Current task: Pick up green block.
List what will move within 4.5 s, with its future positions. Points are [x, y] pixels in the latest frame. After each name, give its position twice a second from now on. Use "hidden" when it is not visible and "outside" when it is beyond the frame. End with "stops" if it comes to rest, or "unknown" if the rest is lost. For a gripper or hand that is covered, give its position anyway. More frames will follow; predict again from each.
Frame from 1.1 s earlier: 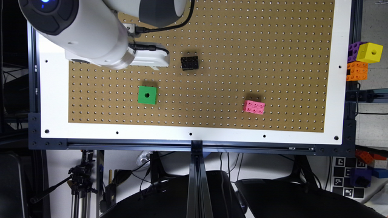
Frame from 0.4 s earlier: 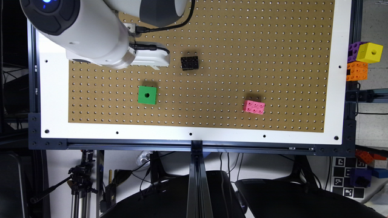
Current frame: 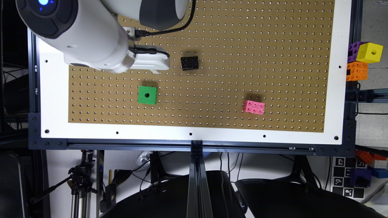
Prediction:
green block: [147, 95] [147, 95] [147, 95] [147, 95] [147, 95] [147, 95] [147, 95] [146, 95] [141, 95] [139, 94]
gripper: [139, 69] [138, 85] [138, 90] [143, 91] [145, 96] [147, 98] [147, 98] [147, 98] [141, 98] [137, 97]

